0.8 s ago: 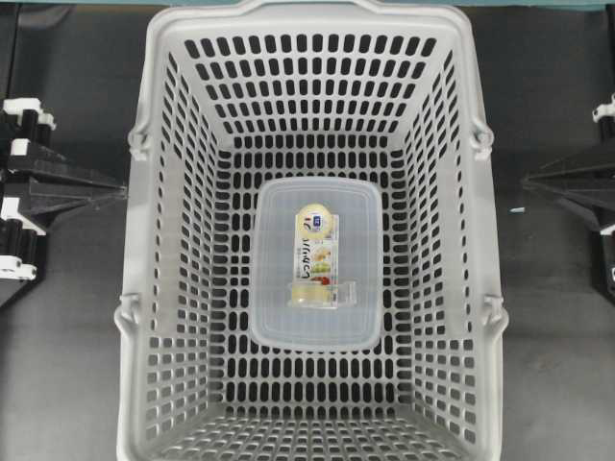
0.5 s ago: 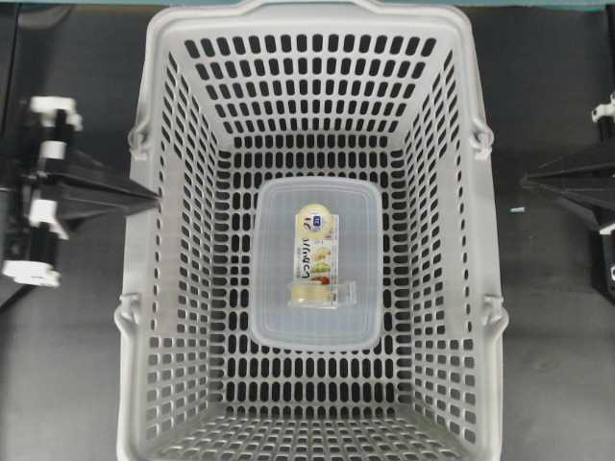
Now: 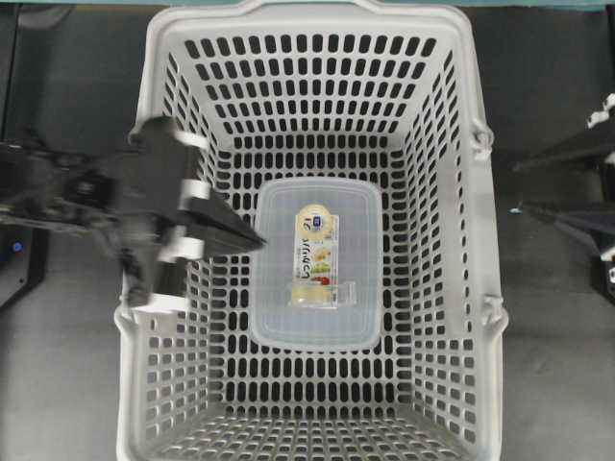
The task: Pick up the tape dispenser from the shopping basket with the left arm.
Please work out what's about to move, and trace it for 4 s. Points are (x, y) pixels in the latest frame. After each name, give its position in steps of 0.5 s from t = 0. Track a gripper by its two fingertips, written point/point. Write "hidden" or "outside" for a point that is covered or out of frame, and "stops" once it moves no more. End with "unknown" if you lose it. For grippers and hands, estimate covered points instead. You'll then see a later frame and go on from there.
clear tape dispenser with yellowish tape: (322, 294) (322, 294) (322, 294) (322, 296) (329, 275) (331, 269) stops
left gripper: (264, 245)/(264, 240) (300, 280)/(302, 226) (324, 316)/(326, 233) (319, 311)/(322, 277) (323, 285)/(328, 263) (326, 278)/(330, 257) stops
right gripper: (513, 168)/(519, 205) (514, 162)/(523, 213) (516, 158)/(525, 218) stops

